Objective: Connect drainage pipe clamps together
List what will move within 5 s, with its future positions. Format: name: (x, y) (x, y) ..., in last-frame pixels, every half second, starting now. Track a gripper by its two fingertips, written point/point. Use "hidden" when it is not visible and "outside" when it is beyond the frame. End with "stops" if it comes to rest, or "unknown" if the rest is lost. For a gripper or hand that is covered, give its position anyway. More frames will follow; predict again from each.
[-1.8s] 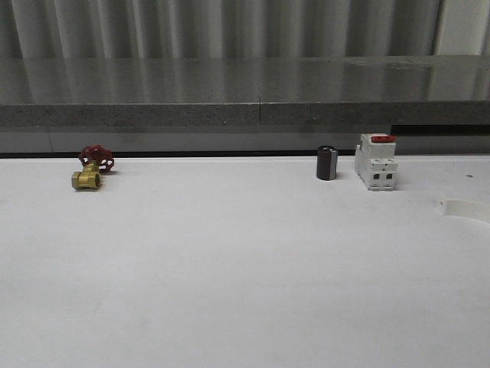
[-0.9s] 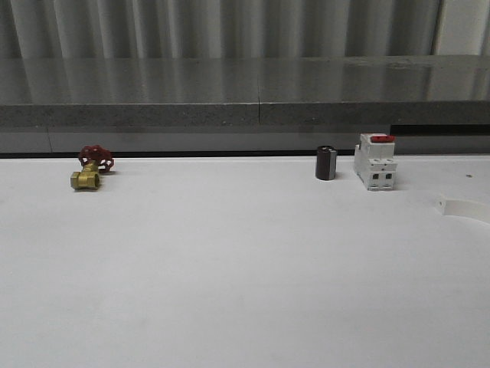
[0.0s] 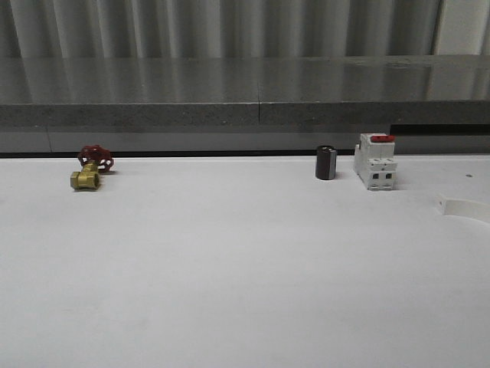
white half-ring pipe clamp: hidden hidden hidden hidden hidden hidden (83, 158) (147, 182) (194, 213) (197, 227) (198, 233)
robot's left gripper: outside outside outside outside outside outside outside (142, 182)/(156, 180) (167, 237)/(180, 235) (153, 237)/(199, 229) (116, 124)/(166, 119)

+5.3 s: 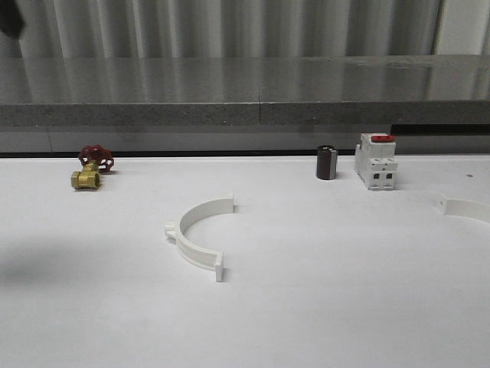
white half-ring pipe clamp: (485, 227) (485, 227) (485, 227) (485, 227) (485, 227) (485, 227) (485, 227) (476, 225) (453, 219) (393, 221) (323, 225)
robot's left gripper: outside/(16, 35) outside outside stops
robot's right gripper: outside outside outside outside outside outside outside outside outside (354, 194)/(372, 194) (292, 216)/(309, 216)

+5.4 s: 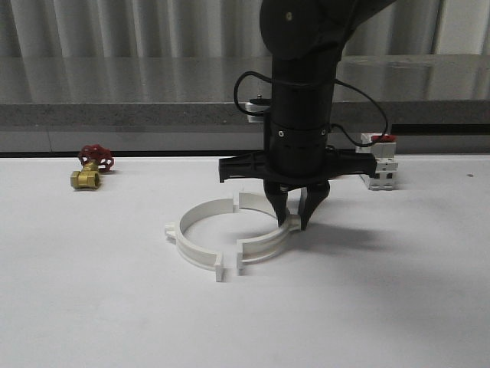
white half-ring pipe clamp: (268, 228) (260, 231) (257, 235) stops
robot's right gripper: (284, 224)/(301, 225) (276, 227)/(293, 227) (271, 228)/(295, 229) (262, 200)/(296, 200) (392, 62)/(434, 60) outside outside outside outside outside outside

